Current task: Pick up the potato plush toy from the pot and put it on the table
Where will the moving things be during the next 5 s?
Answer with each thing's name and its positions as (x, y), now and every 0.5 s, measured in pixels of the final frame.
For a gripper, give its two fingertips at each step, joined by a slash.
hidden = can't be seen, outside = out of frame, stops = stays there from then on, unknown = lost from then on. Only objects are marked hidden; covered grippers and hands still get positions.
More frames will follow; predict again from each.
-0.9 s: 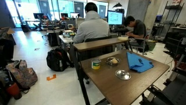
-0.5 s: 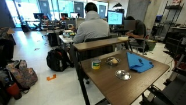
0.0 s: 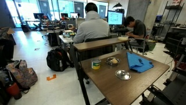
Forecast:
gripper: outside (153, 12)/(136, 12) (132, 33)/(118, 33) (124, 44)/(112, 43) (124, 51)/(113, 49) (123, 56)/(112, 55) (122, 60)/(112, 59) (117, 60)/(114, 60) (115, 60)/(114, 60) (118, 61)/(112, 61) (115, 61)/(114, 61)

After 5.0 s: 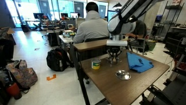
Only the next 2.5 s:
tan potato plush toy: (115, 60) (118, 61) (121, 63) (118, 69) (114, 71) (110, 73)
gripper: (115, 61)/(114, 61) (116, 57)/(114, 57) (122, 62)/(120, 62) (119, 71)/(117, 71) (116, 72)/(111, 73) (119, 60)/(107, 61)

